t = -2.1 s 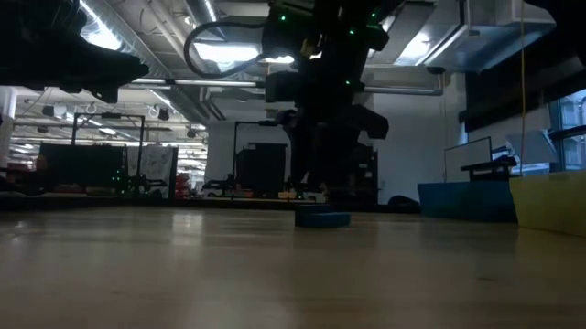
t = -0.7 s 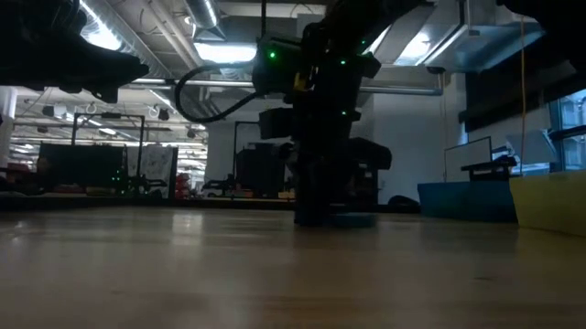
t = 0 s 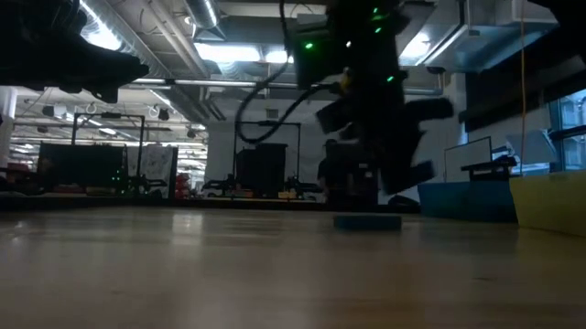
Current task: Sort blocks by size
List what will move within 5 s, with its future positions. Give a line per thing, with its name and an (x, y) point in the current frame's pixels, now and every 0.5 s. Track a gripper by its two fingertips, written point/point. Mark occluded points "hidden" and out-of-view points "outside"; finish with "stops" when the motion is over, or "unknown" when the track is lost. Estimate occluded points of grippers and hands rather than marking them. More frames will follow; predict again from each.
flat blue block: (367, 222) (367, 222) (367, 222) (367, 222) (367, 222) (367, 222) (367, 222) (367, 222) (372, 222) (397, 212) (481, 169)
dark block: (409, 177) (487, 130) (546, 114) hidden hidden hidden hidden hidden hidden hidden hidden
robot's right gripper: (395, 192)/(391, 191) (470, 140)/(462, 140) (552, 136)/(544, 135) (579, 156)/(570, 155) (433, 98)/(429, 104) (412, 146)/(403, 143) (400, 203)/(388, 195) (389, 208)/(378, 202) (388, 231)/(376, 224) (411, 215)/(403, 213) (513, 146)/(504, 148)

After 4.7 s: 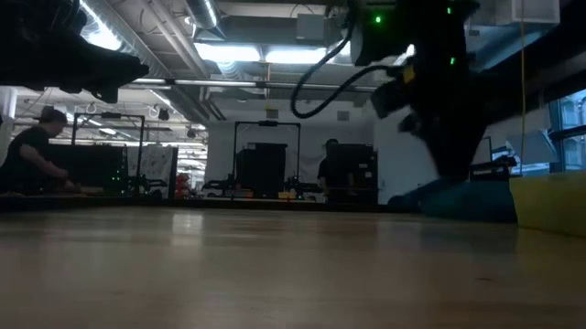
flat blue block: (428, 193) (516, 153) hidden hidden hidden hidden hidden hidden hidden hidden hidden
robot's right gripper: (452, 186)/(444, 186) (543, 136)/(532, 138) outside outside outside outside/(551, 140) (496, 59)/(465, 76) (475, 52)/(458, 68) (479, 76)/(465, 94) (491, 62)/(473, 83) (475, 85)/(459, 104)

